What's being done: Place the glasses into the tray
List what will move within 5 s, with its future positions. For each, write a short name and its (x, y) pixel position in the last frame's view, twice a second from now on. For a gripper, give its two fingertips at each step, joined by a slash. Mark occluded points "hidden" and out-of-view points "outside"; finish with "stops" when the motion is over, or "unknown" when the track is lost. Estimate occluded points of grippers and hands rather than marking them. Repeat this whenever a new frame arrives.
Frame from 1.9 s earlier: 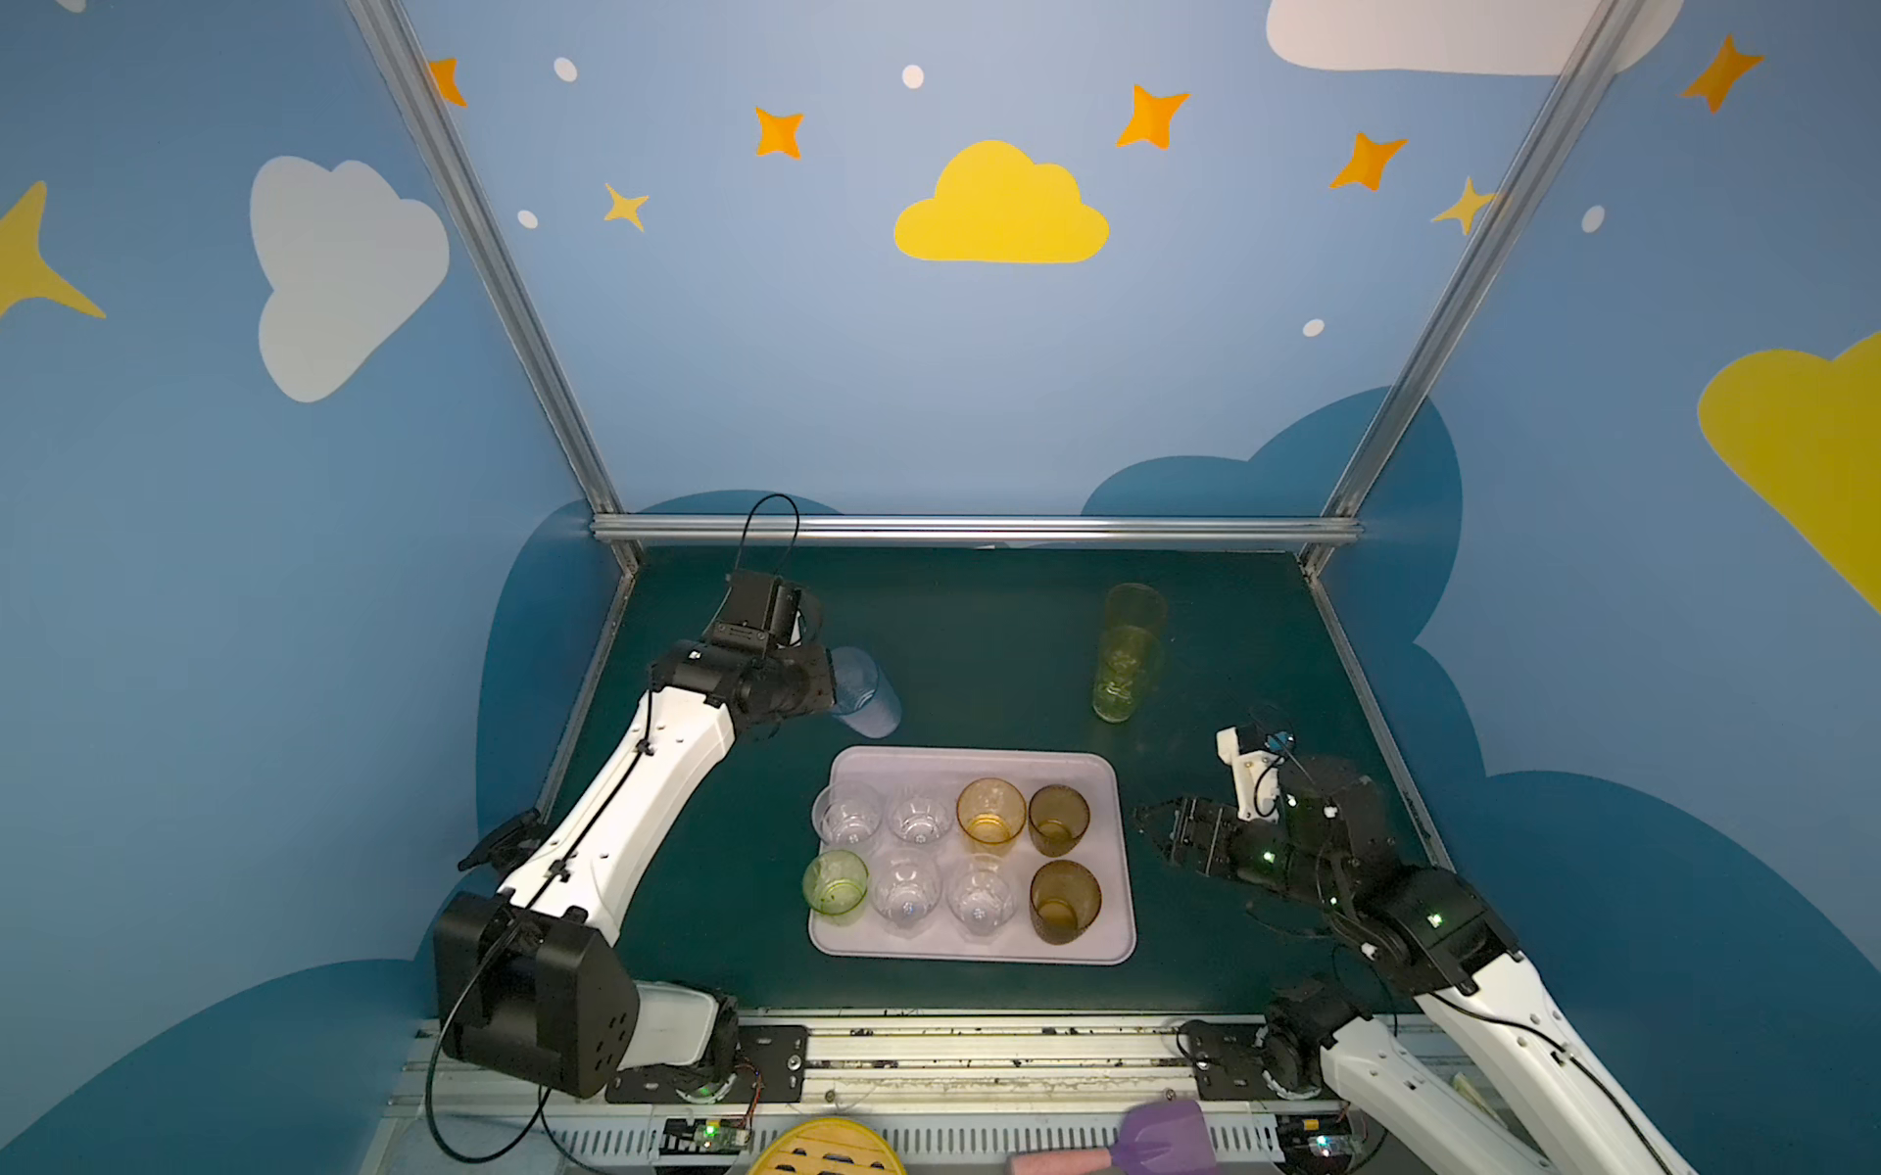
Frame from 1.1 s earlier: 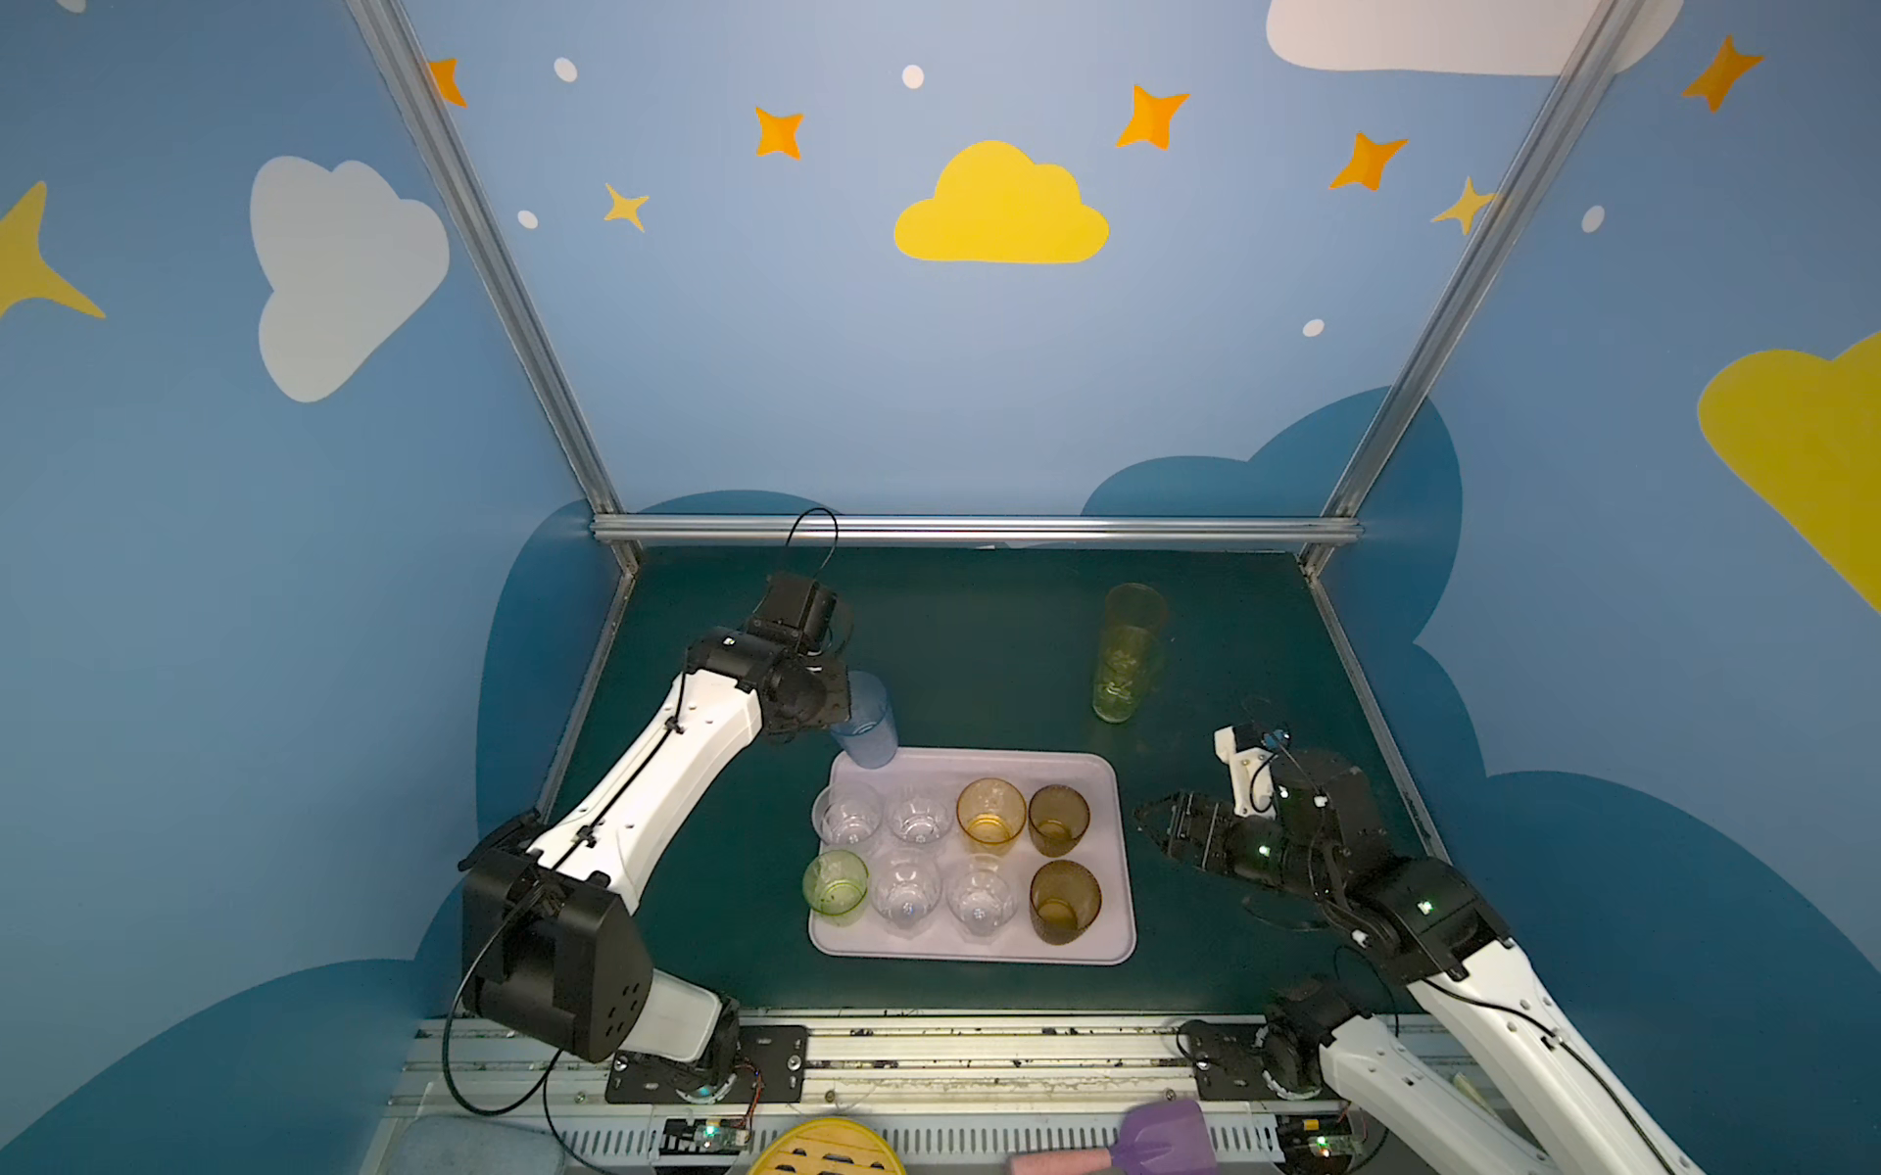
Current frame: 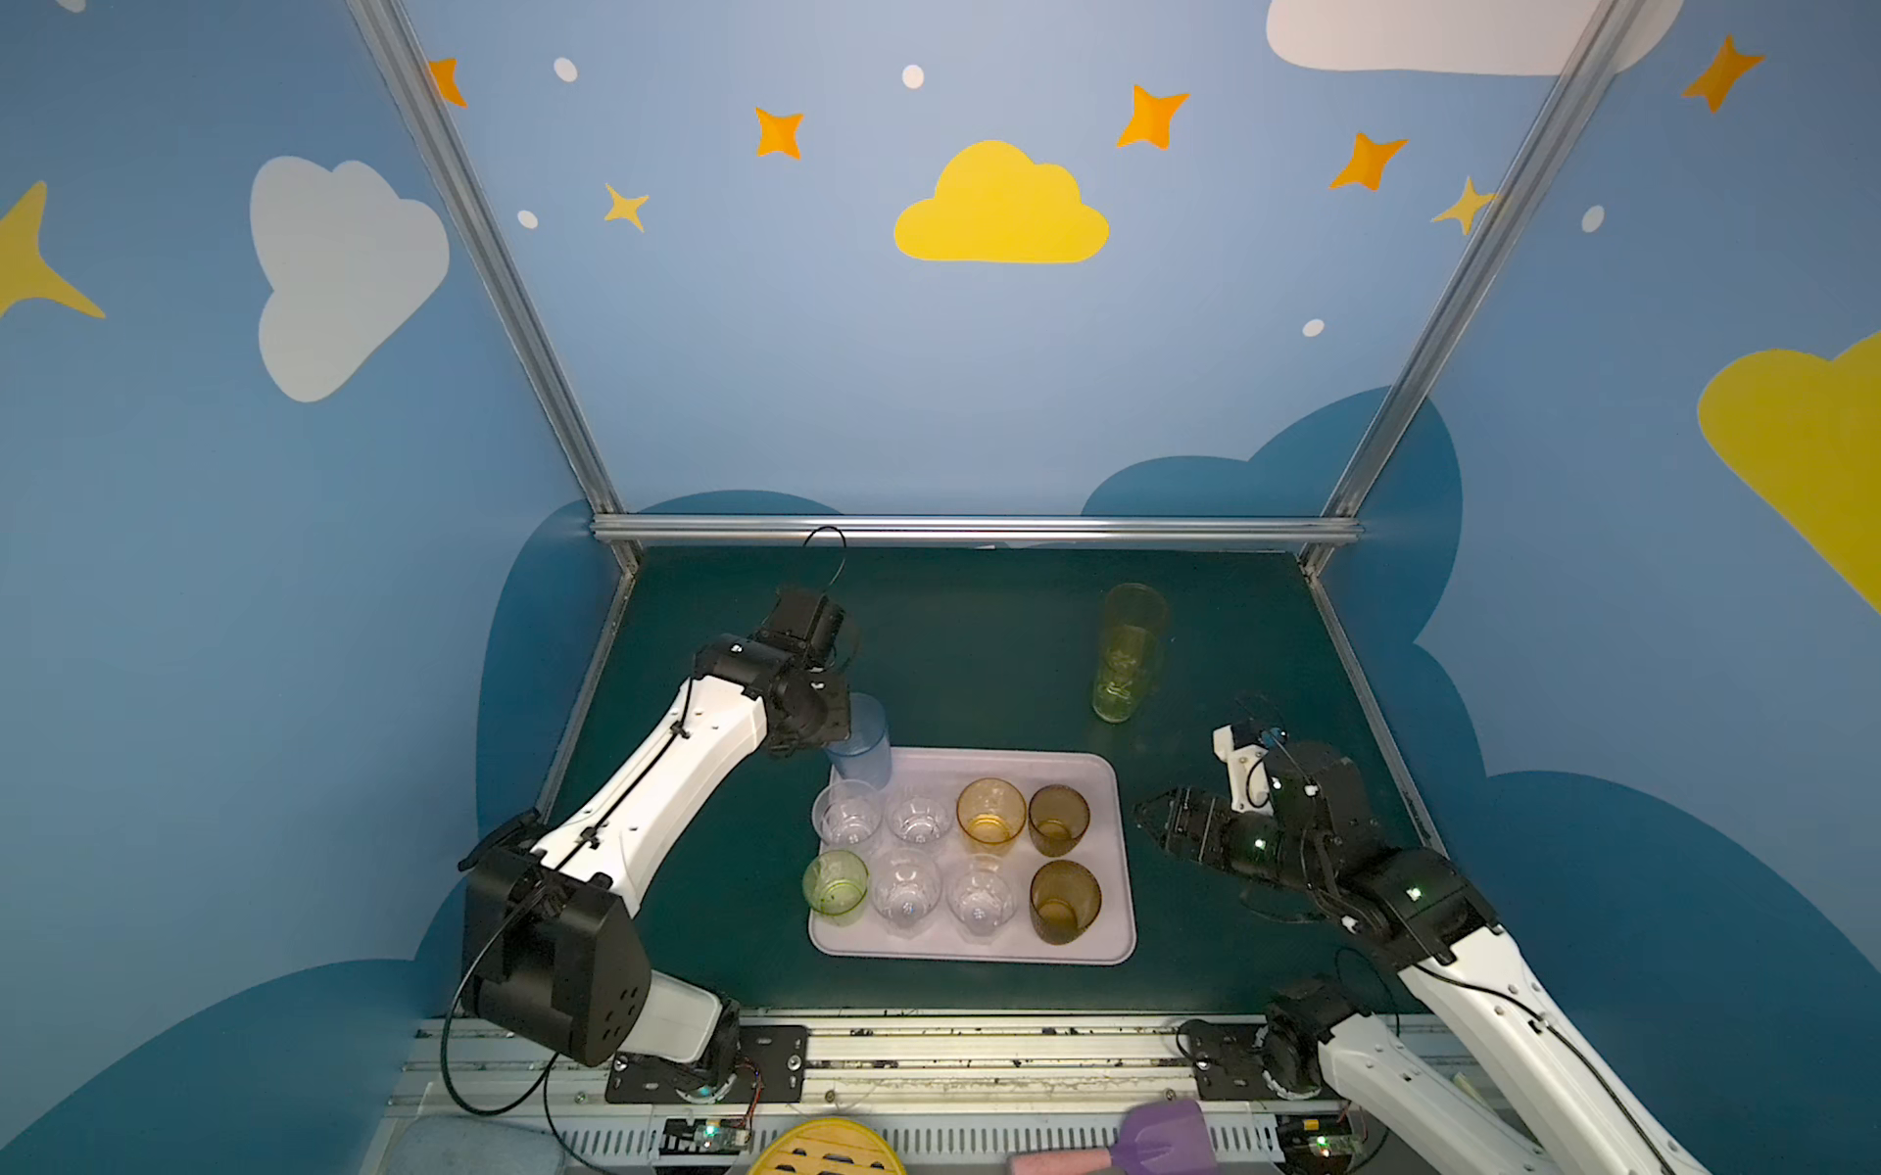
robot's left gripper: (822, 728)/(822, 728) (821, 731)/(822, 731) (818, 737)/(822, 737) (798, 734)/(837, 735) (748, 712)/(831, 711) (726, 724)/(810, 718) stops
robot's right gripper: (1136, 808)/(1186, 825) (1136, 807)/(1186, 825) (1137, 806)/(1186, 825) (1137, 805)/(1186, 824) (1134, 802)/(1183, 823) (1142, 780)/(1191, 803) (1146, 737)/(1198, 761) (1173, 701)/(1221, 732) (1167, 684)/(1196, 706) (1160, 667)/(1181, 683) (1153, 658)/(1167, 669)

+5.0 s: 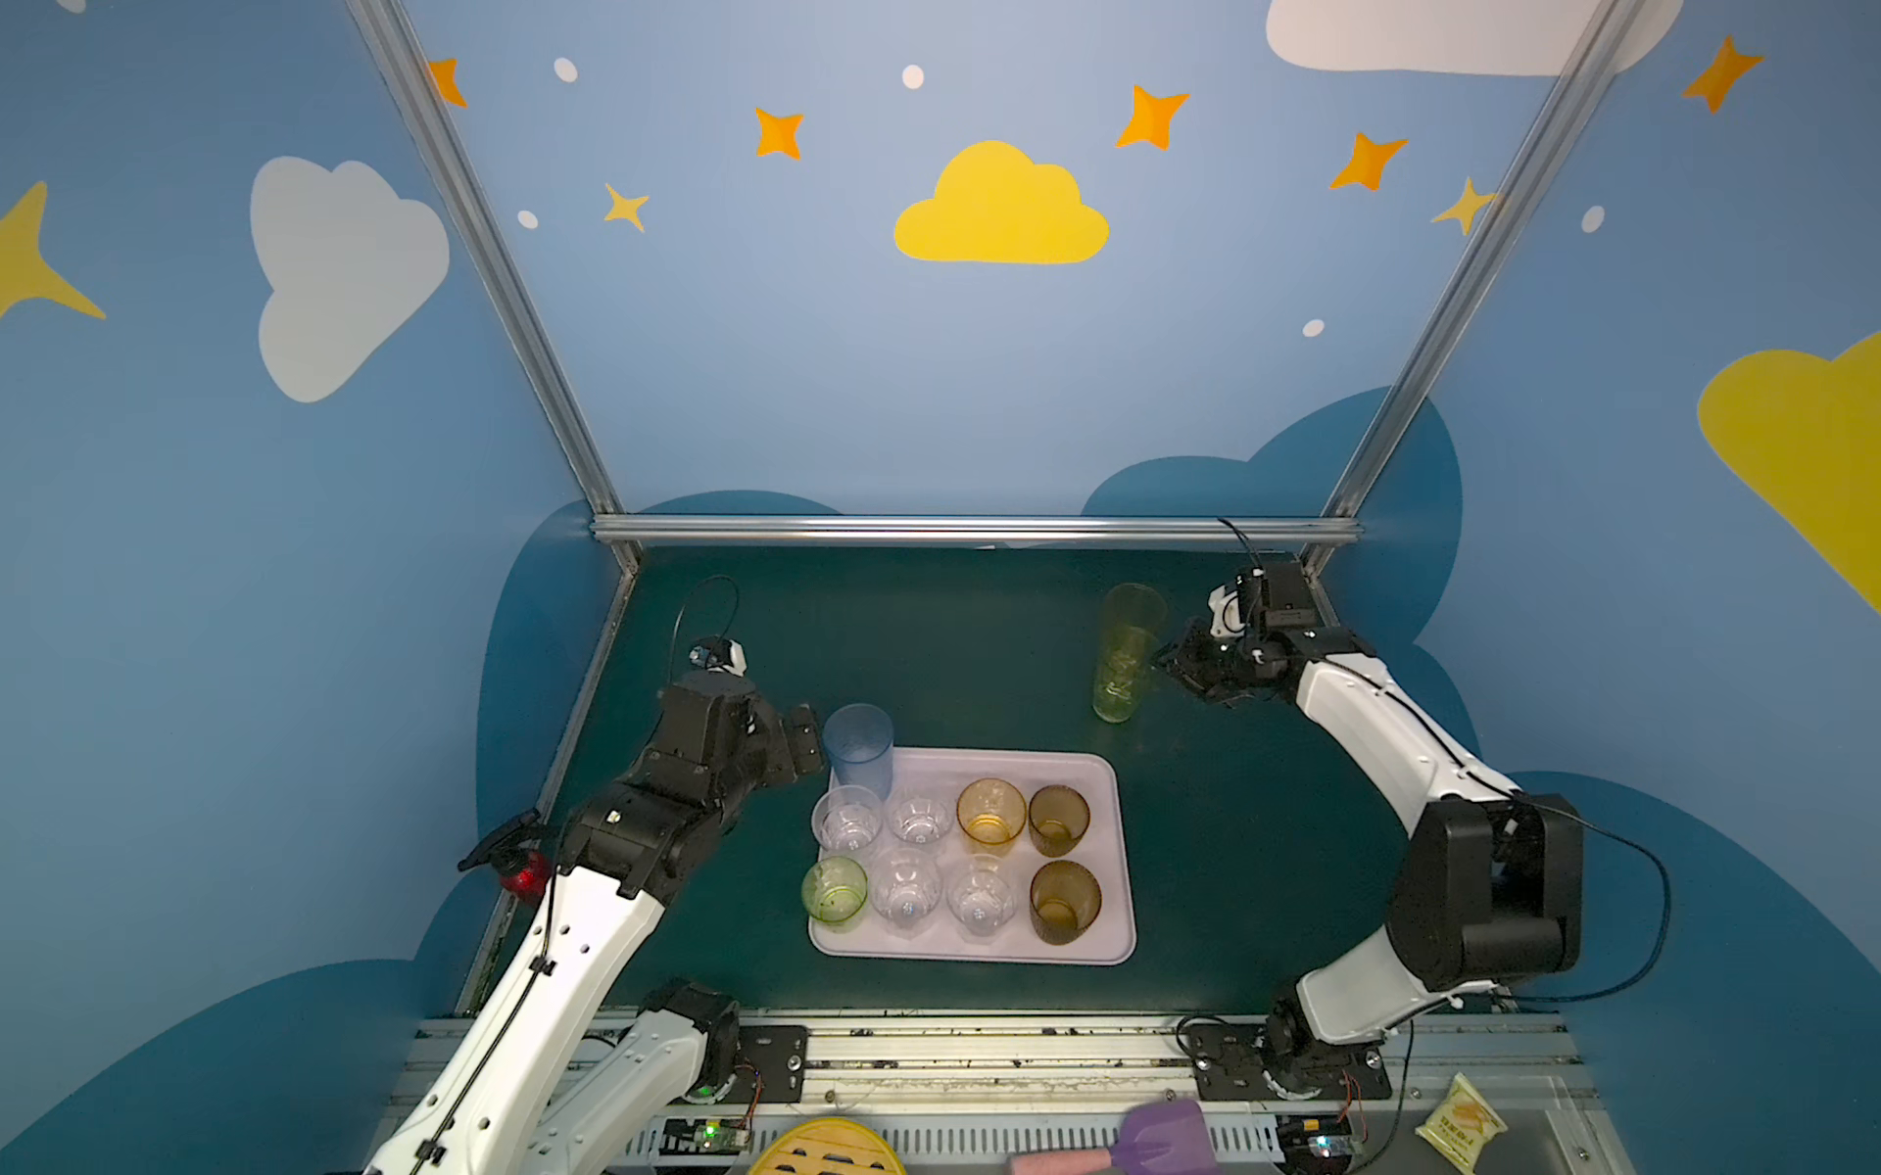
tall green glass: (1123, 673) (1123, 673) (1121, 672) (1109, 669) (1098, 666) (1087, 665) (1076, 666) (1063, 678) (1050, 690) (1033, 713) (1007, 718)
robot's left gripper: (732, 728)/(815, 719) (728, 731)/(810, 721) (719, 733)/(801, 718) (720, 735)/(802, 719) (722, 735)/(803, 720) (725, 734)/(806, 721) (730, 735)/(811, 722) (752, 724)/(830, 718) (791, 715)/(862, 720) (799, 718)/(868, 727) (807, 716)/(874, 727)
robot's right gripper: (1153, 658)/(1167, 669) (1148, 654)/(1160, 663) (1144, 657)/(1154, 664) (1141, 658)/(1148, 663) (1141, 667)/(1144, 669) (1131, 669)/(1132, 669) (1119, 664)/(1119, 664) (1109, 663)/(1109, 663) (1096, 679)/(1096, 679) (1074, 707)/(1074, 707) (1048, 704)/(1048, 704)

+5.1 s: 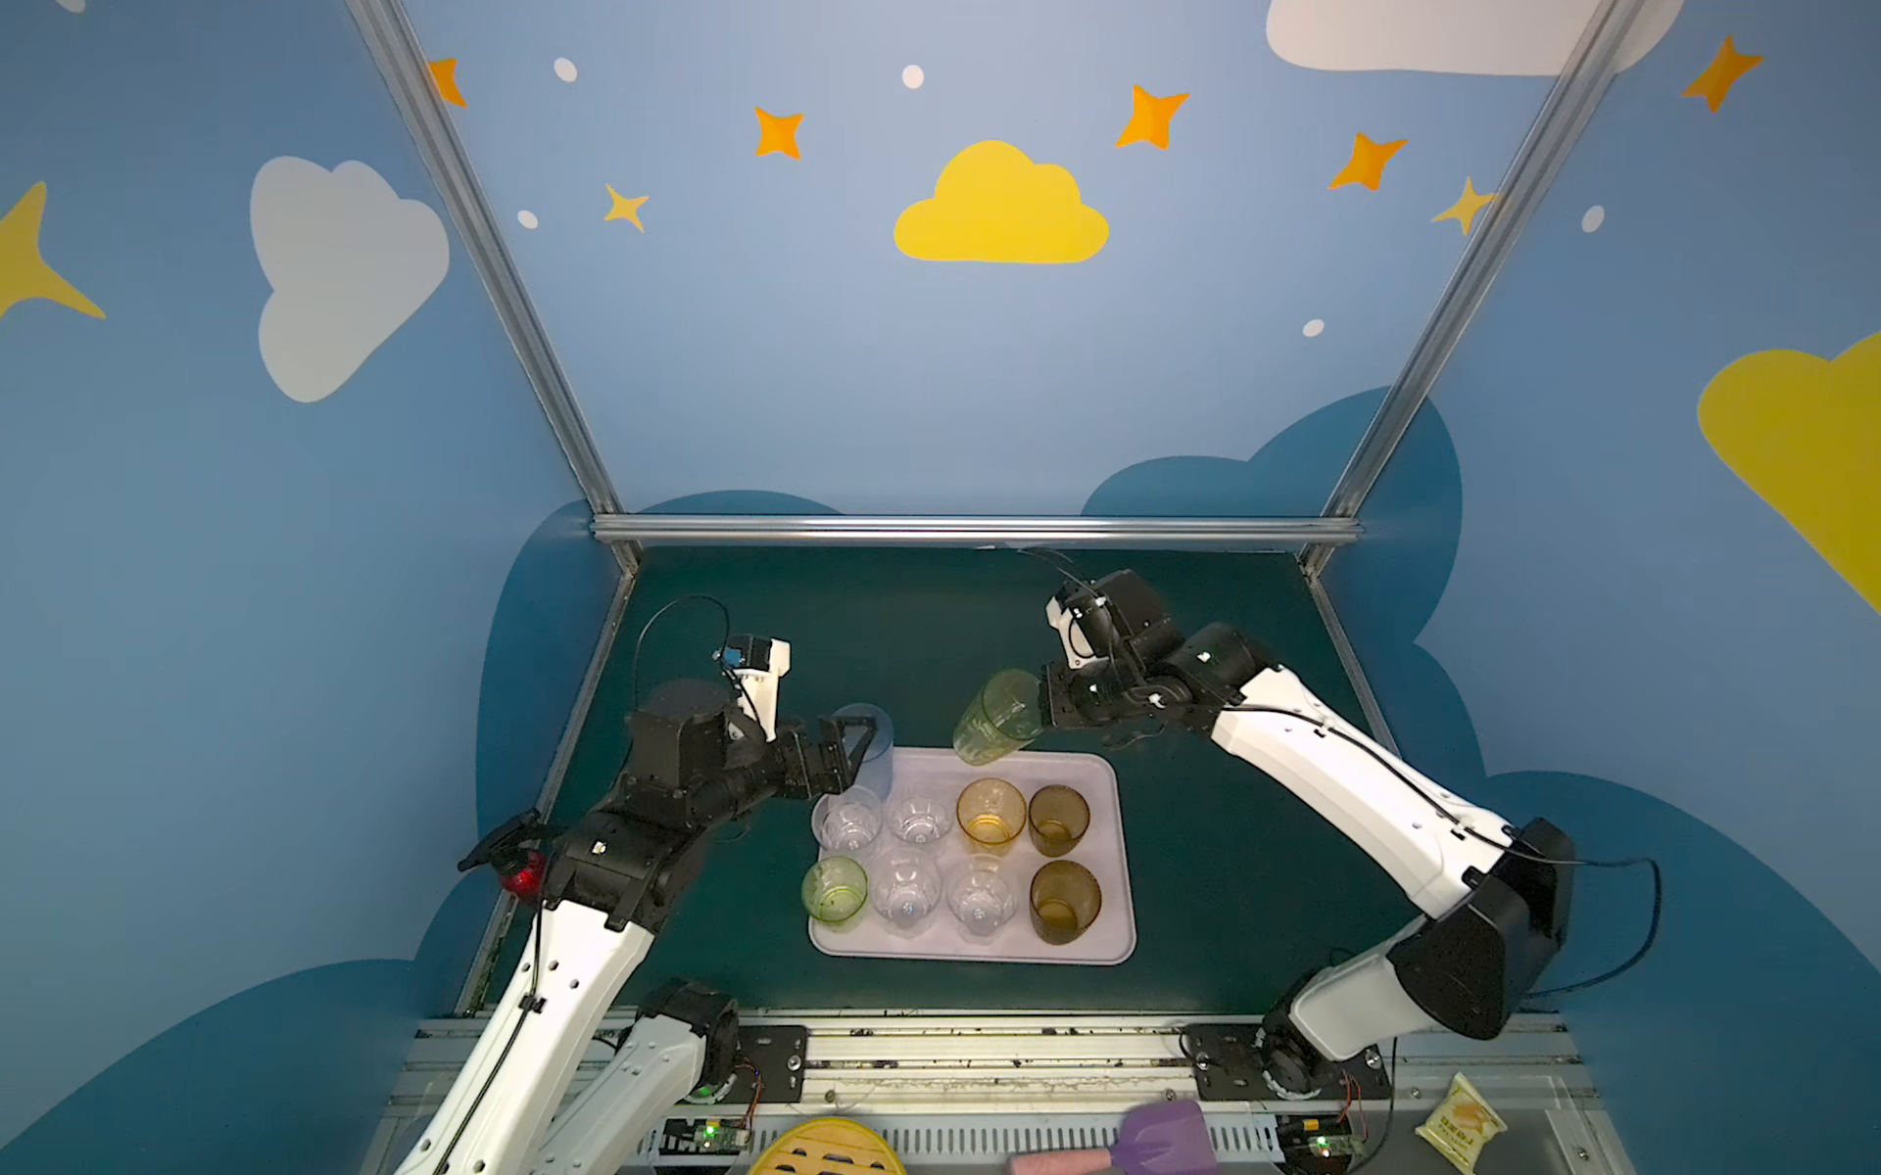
tall green glass: (999, 717) (975, 724) (969, 737) (963, 741) stops
robot's right gripper: (1038, 702)/(1038, 702) (1004, 702)/(1004, 702) (998, 718)/(998, 718) (993, 719)/(993, 719) (988, 727)/(988, 726) (985, 727)/(985, 727) (969, 731)/(996, 725) (957, 728)/(1012, 717) (992, 690)/(1052, 684) (1088, 655)/(1148, 663) (1136, 629)/(1192, 646)

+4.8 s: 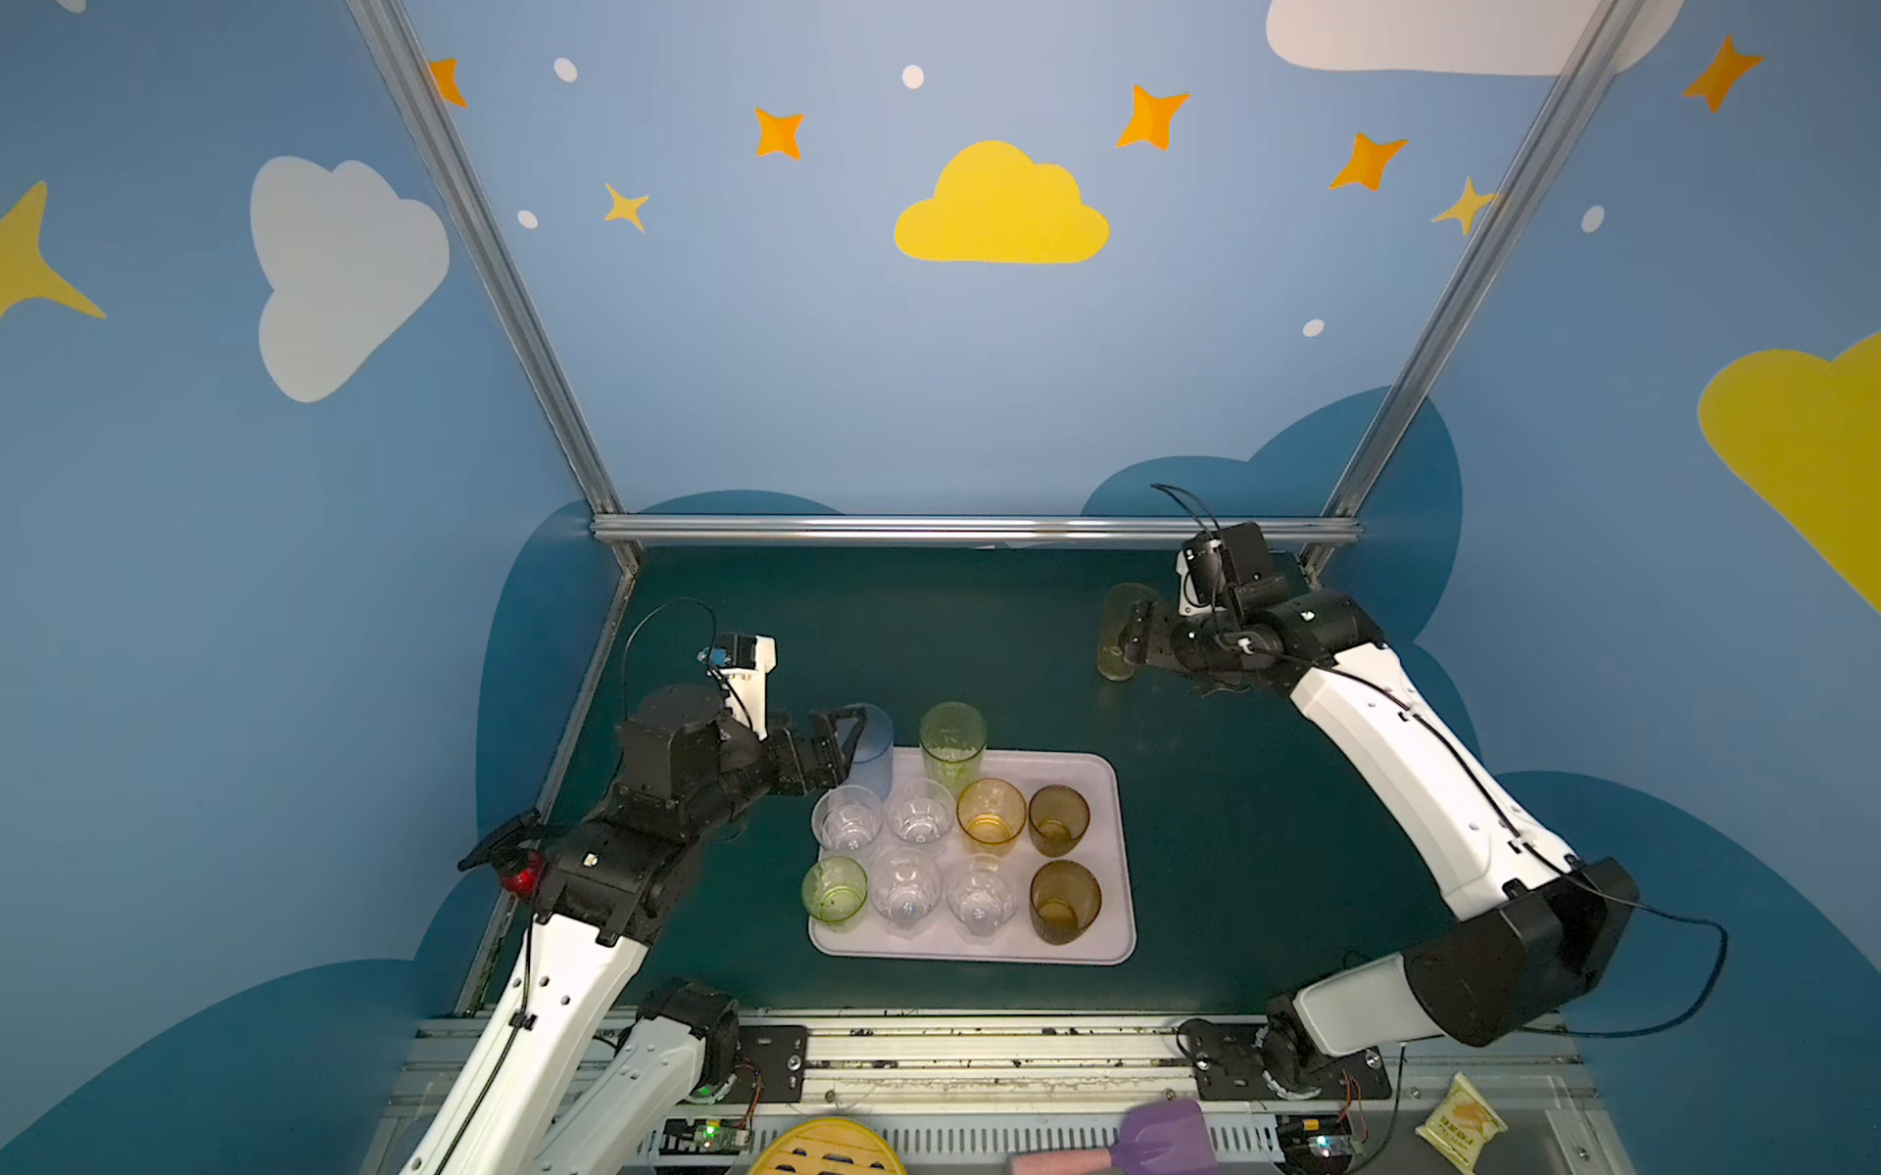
tall amber glass: (1126, 632) (1126, 632) (1126, 632) (1126, 632) (1126, 632) (1123, 632) (1132, 632) (1120, 623) (1105, 665) (1090, 706) (1080, 737)
robot's left gripper: (795, 709)/(865, 718) (826, 722)/(882, 719) (846, 715)/(900, 706) (856, 712)/(910, 700) stops
robot's right gripper: (1123, 638)/(1183, 651) (1144, 612)/(1189, 630) (1154, 598)/(1183, 613) (1157, 610)/(1173, 619) (1159, 617)/(1164, 620) (1162, 627)/(1162, 627) (1172, 627)/(1172, 627) (1165, 622)/(1165, 622) (1127, 683)/(1127, 683) (1117, 714)/(1118, 714) (1115, 728)/(1115, 728)

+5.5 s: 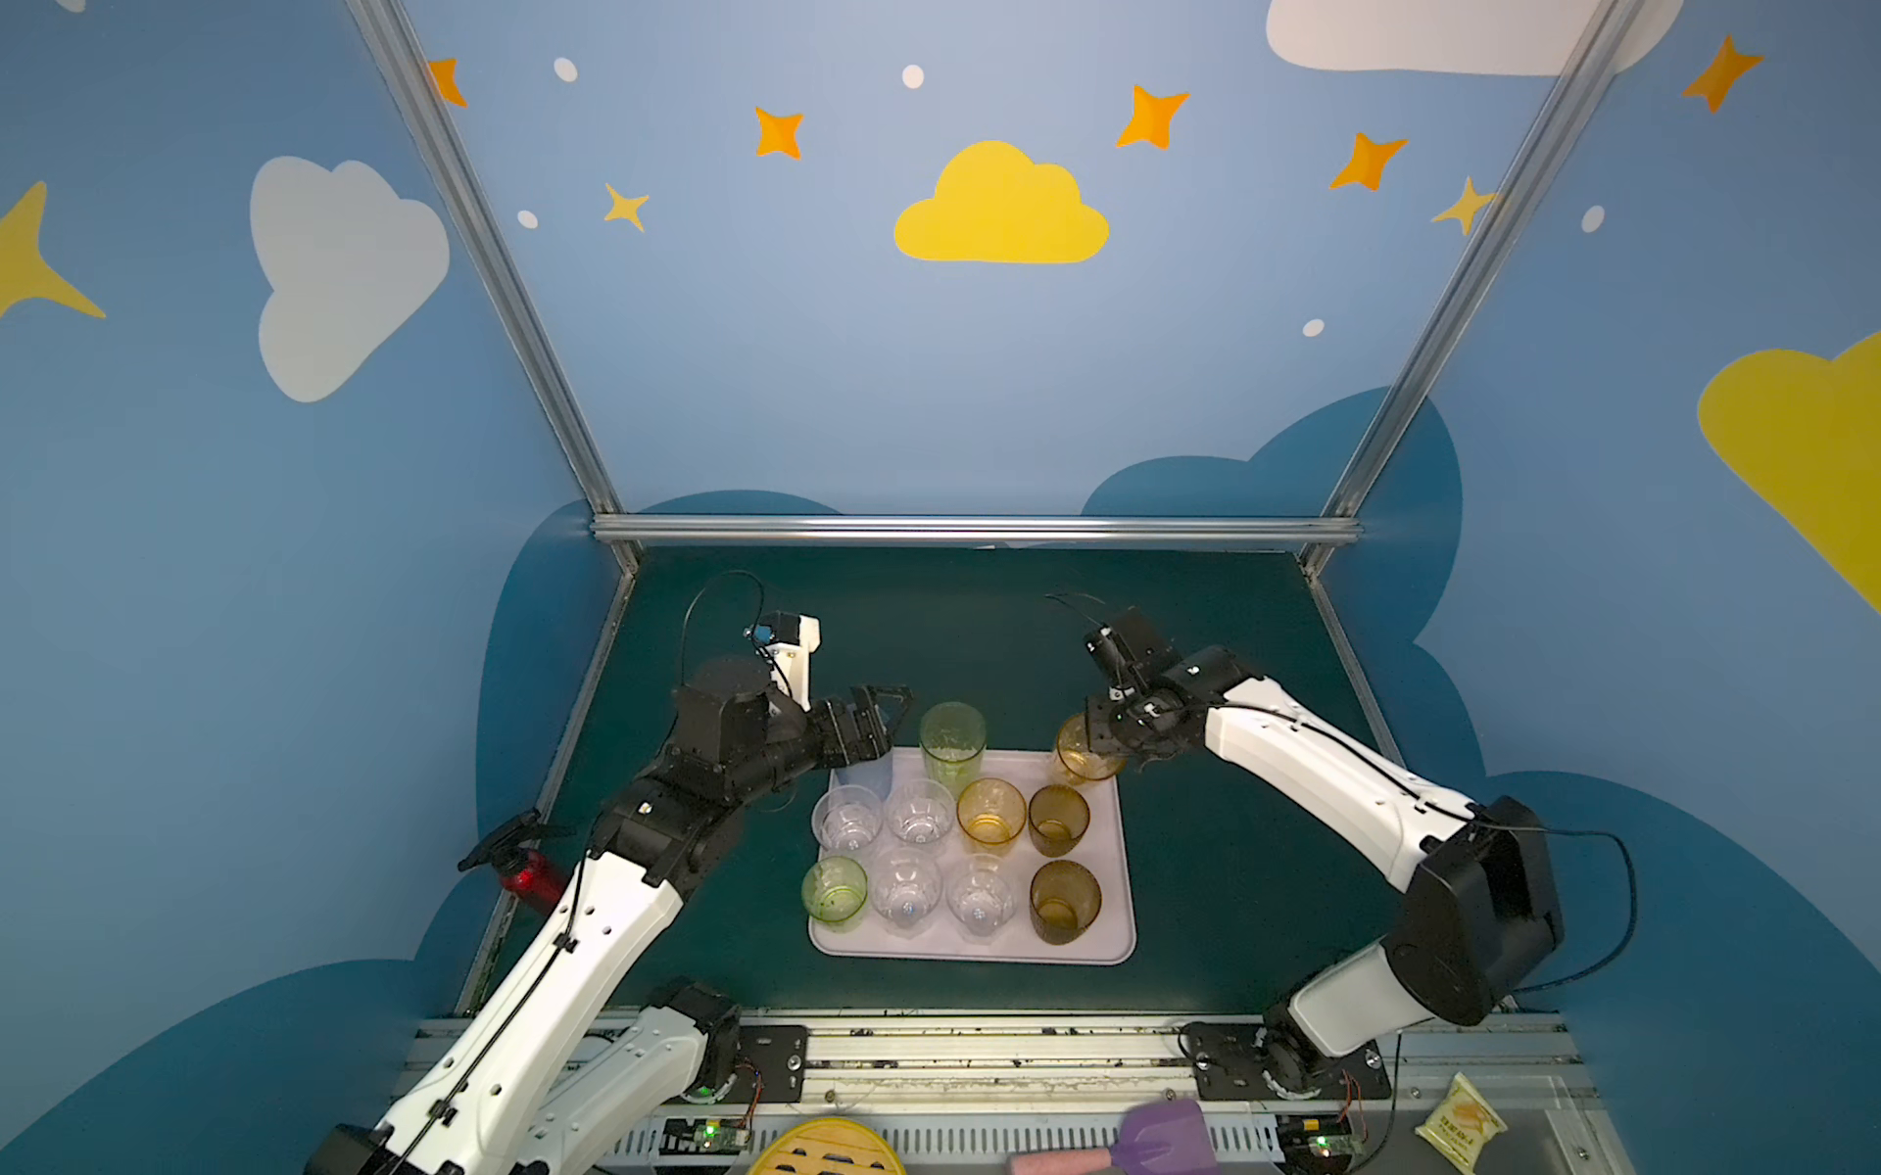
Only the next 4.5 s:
robot's left gripper: (849, 698)/(911, 698) (836, 699)/(901, 694) (758, 693)/(829, 666) (657, 740)/(733, 705) (628, 782)/(701, 740) (642, 770)/(713, 734) (670, 745)/(743, 722) (694, 722)/(765, 708) stops
robot's right gripper: (1101, 733)/(1120, 734) (1086, 714)/(1148, 716) (1142, 664)/(1208, 674) (1222, 671)/(1292, 686) (1278, 688)/(1346, 714) (1279, 728)/(1341, 756) (1278, 725)/(1337, 755) (1253, 715)/(1311, 737) (1209, 709)/(1269, 717) (1201, 709)/(1260, 712)

